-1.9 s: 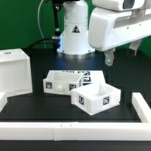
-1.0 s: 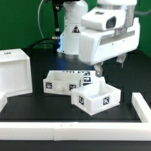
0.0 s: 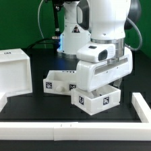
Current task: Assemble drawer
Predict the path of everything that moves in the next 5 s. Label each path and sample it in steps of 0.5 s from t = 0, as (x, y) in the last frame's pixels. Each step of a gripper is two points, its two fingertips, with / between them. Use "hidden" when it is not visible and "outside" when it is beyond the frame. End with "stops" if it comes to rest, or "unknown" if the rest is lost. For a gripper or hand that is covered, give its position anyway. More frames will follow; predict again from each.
small white drawer tray: (96, 98) (95, 98) (103, 89) (113, 82) stops
gripper: (100, 100)/(114, 93) (103, 99)/(112, 95) (116, 82)/(116, 82) (123, 79)/(123, 78) (121, 79)/(121, 79) (119, 80)/(123, 77) (109, 64)/(118, 59) (103, 64)/(114, 59) (95, 62)/(110, 57) (73, 63)/(91, 57) (72, 66)/(90, 59)

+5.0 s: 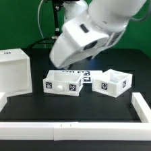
gripper: (72, 66)/(90, 59) (46, 71)/(65, 63) (35, 72)/(55, 65) (28, 77)/(48, 69) (22, 79)/(42, 73) (13, 77)/(34, 74) (10, 77)/(32, 75) (21, 75)/(42, 75) (20, 74)/(40, 73) (19, 74)/(39, 74) (28, 74)/(31, 74)

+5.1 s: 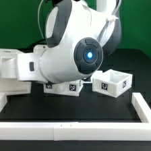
large white drawer housing: (13, 72) (16, 59) (18, 53) (46, 37) (46, 44) (96, 60) (104, 75) (111, 84) (118, 93) (124, 96) (125, 97)
gripper: (29, 74)/(31, 74) (33, 62)/(34, 62) (35, 53)/(36, 53) (64, 24)/(65, 24) (68, 29)/(70, 29) (116, 36)/(118, 36) (120, 49)/(121, 49) (127, 61)/(128, 61) (134, 70)/(136, 69) (144, 75)/(145, 75) (143, 75)/(145, 75)

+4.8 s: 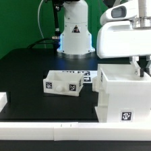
gripper: (143, 75)/(145, 75) (143, 75)/(144, 75) (139, 76)/(148, 75) (119, 58)/(147, 56) (115, 51)/(143, 49) (84, 43)/(107, 43) (73, 49)/(89, 49) (57, 72)/(67, 66) (54, 75)/(64, 68) (56, 83)/(61, 73) (49, 77)/(48, 65)

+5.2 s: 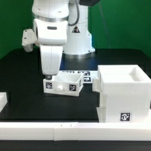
white drawer with round knob: (63, 84) (63, 84) (63, 84) (63, 84) (61, 83) (54, 87) (45, 93) (41, 100) (40, 102) stops
gripper: (48, 77)/(47, 64) (46, 81)/(48, 69) (51, 91)/(55, 78) (49, 94)/(52, 83) (50, 89)/(51, 87) (40, 85)/(40, 85) (32, 88)/(33, 88) (29, 94)/(32, 94) (16, 91)/(38, 89) (28, 83)/(50, 78) (27, 87)/(40, 78)

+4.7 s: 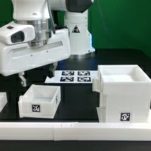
white drawer with round knob: (40, 102) (40, 102) (40, 102) (40, 102) (40, 102) (42, 100) (47, 97) (55, 94) (61, 97) (63, 100) (67, 100)
gripper: (27, 84)/(47, 77) (30, 88)/(39, 78) (36, 89)/(41, 79) (36, 89)/(40, 80) (39, 98)/(44, 87) (39, 97)/(42, 90) (40, 94)/(40, 93) (54, 88)/(54, 88) (54, 89)/(54, 89) (57, 93)/(57, 93) (64, 94)/(64, 94)

